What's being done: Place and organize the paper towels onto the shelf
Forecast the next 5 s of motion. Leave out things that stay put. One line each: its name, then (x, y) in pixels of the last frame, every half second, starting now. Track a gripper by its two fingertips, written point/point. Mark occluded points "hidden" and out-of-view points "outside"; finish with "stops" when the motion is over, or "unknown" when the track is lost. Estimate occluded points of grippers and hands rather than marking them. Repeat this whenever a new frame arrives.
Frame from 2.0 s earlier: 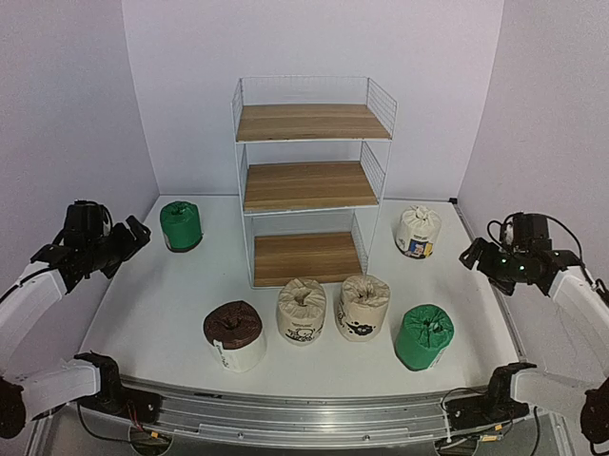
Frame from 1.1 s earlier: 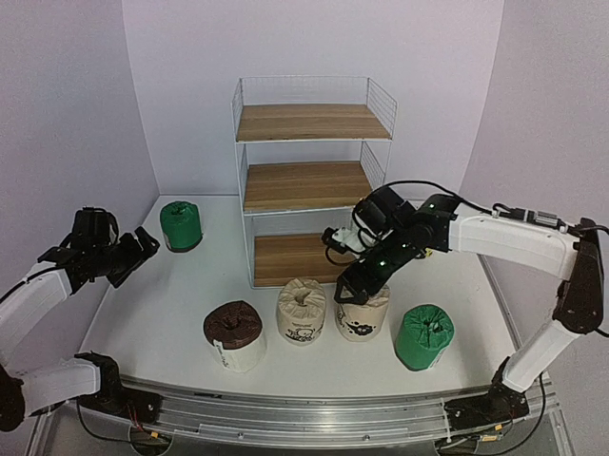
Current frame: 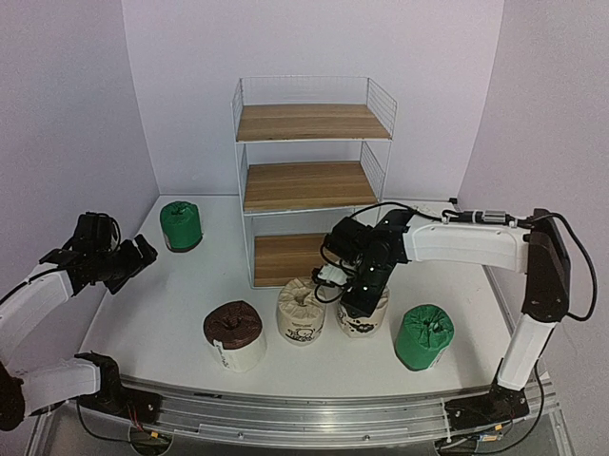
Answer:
beige paper roll with dark print: (363, 305) (348, 283) (332, 258) (335, 253) (339, 248) stops
robot's right gripper: (352, 315)/(357, 307) (341, 296)/(343, 287) (329, 275)/(330, 267) (333, 267)/(334, 258) (338, 262)/(339, 252) (337, 262)/(338, 249) (338, 262)/(340, 239) (339, 262)/(341, 231) (340, 272)/(342, 236) (328, 301)/(324, 261) (306, 331)/(298, 294)

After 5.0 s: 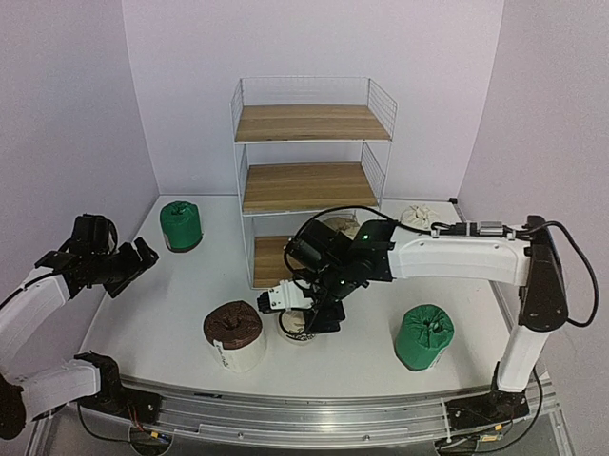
beige paper roll with cartoon outline: (300, 311) (299, 308) (295, 297) (290, 268) (287, 257) (284, 253) stops
robot's right gripper: (306, 331)/(299, 295) (307, 326)/(304, 306) (305, 314)/(303, 302) (294, 278)/(292, 266) (291, 265)/(289, 253) (289, 263)/(286, 246) (291, 265)/(287, 240) (290, 260)/(287, 231) (293, 269)/(289, 238) (295, 288)/(295, 250) (323, 298)/(356, 269)

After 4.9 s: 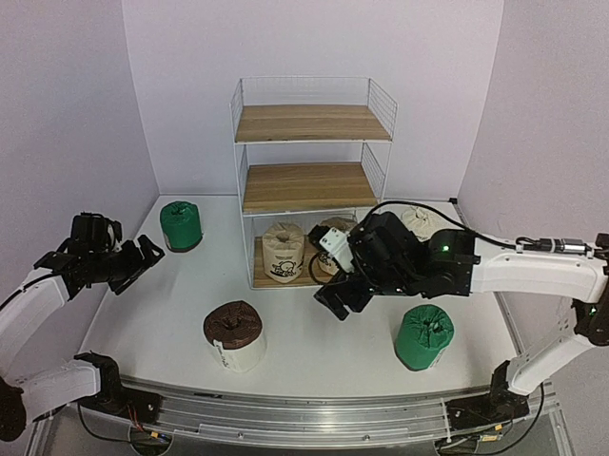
green wrapped paper roll: (423, 337) (423, 337) (420, 336) (392, 325) (359, 312) (350, 310) (349, 310) (343, 308) (335, 302) (331, 298) (337, 275)
robot's left gripper: (136, 275)/(162, 253) (156, 275)/(180, 254) (159, 275)/(183, 257) (157, 273)/(181, 255) (154, 273)/(179, 254) (152, 273)/(177, 254) (151, 273)/(176, 253) (151, 273)/(176, 253) (150, 276)/(176, 256) (150, 271)/(175, 251) (150, 271)/(175, 251)
robot's right gripper: (317, 297)/(346, 263) (383, 332)/(422, 325) (415, 355)/(456, 353) (378, 333)/(415, 330) (338, 322)/(373, 318) (357, 331)/(388, 312) (344, 331)/(374, 308) (337, 323)/(367, 299) (331, 313)/(354, 294) (331, 304)/(343, 294) (343, 279)/(357, 272)

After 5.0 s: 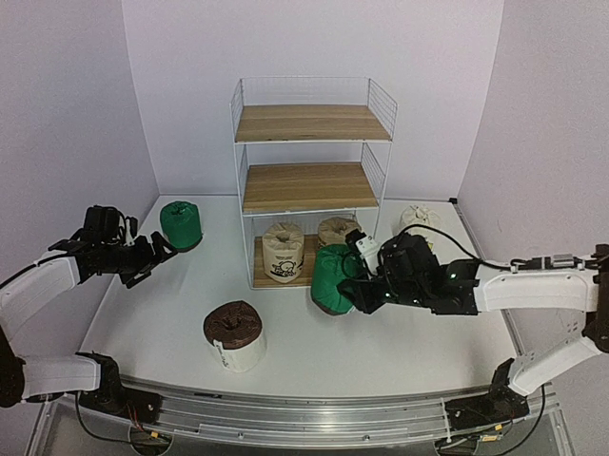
green wrapped paper roll: (336, 279) (350, 217) (349, 188) (346, 177) (345, 174) (345, 172) (345, 172) (345, 172) (345, 171) (345, 168) (344, 166)
robot's right gripper: (341, 287)/(355, 279) (355, 223)/(372, 219) (346, 195)/(365, 193) (343, 182)/(363, 179) (334, 180)/(359, 176) (330, 174)/(365, 171) (334, 179)/(377, 176) (322, 205)/(361, 201) (315, 201)/(352, 197) (315, 195)/(352, 190) (316, 194)/(352, 188)

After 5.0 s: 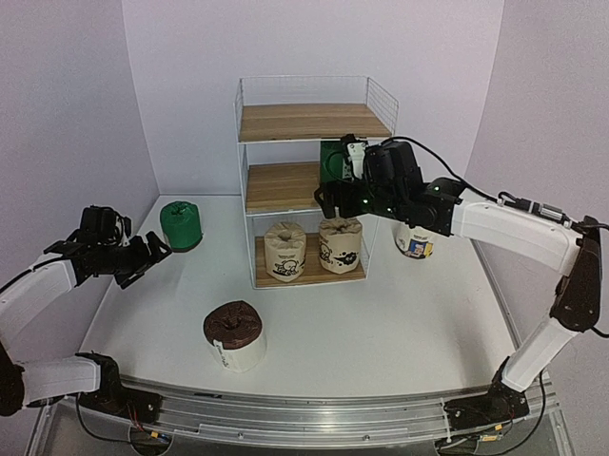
green wrapped paper roll: (181, 226) (181, 226) (181, 226) (182, 226) (183, 227) (184, 227) (184, 227) (182, 228) (178, 232) (180, 239) (230, 281)
robot's left gripper: (143, 271)/(169, 251) (145, 243)/(171, 220) (153, 224)/(178, 204) (154, 222)/(174, 209) (160, 222)/(177, 209) (163, 228)/(180, 214) (164, 230)/(179, 218) (168, 224)/(174, 220) (164, 235)/(169, 229) (147, 238)/(152, 229) (227, 299)/(236, 294)
robot's right gripper: (318, 195)/(354, 188) (328, 232)/(357, 216) (340, 277)/(356, 255) (331, 286)/(349, 266) (332, 286)/(350, 267) (329, 288)/(348, 269) (329, 287)/(348, 268) (330, 286)/(350, 267) (335, 285)/(355, 265) (345, 292)/(365, 274) (352, 297)/(371, 280)

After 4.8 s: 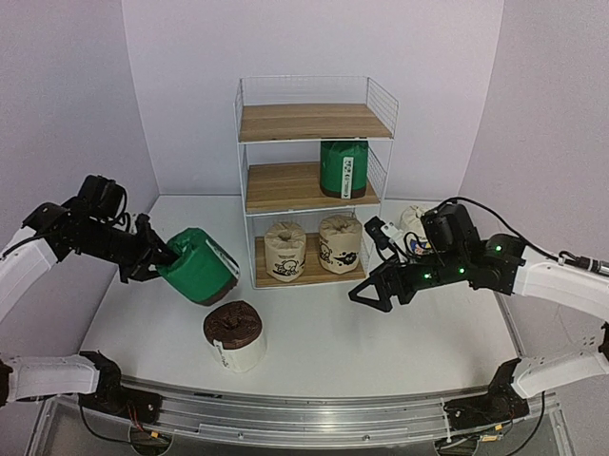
green wrapped paper roll: (198, 267) (279, 301) (333, 325) (333, 326) (335, 327) (335, 328) (333, 326) (329, 323) (325, 319) (326, 314) (326, 295)
robot's left gripper: (175, 270)/(181, 262) (298, 291)/(309, 290) (318, 314)/(326, 318) (315, 303)/(330, 314) (312, 288)/(338, 307) (281, 259)/(317, 275) (250, 276)/(289, 286) (248, 277)/(287, 284) (247, 277)/(287, 283) (217, 271)/(260, 269) (162, 277)/(203, 265)
robot's right gripper: (351, 295)/(370, 277) (362, 281)/(387, 268) (389, 265)/(419, 259) (386, 275)/(415, 269) (376, 297)/(398, 281) (356, 356)/(377, 324) (335, 360)/(357, 328) (327, 341)/(353, 312) (324, 334)/(345, 310) (330, 324)/(348, 308) (325, 280)/(343, 266)

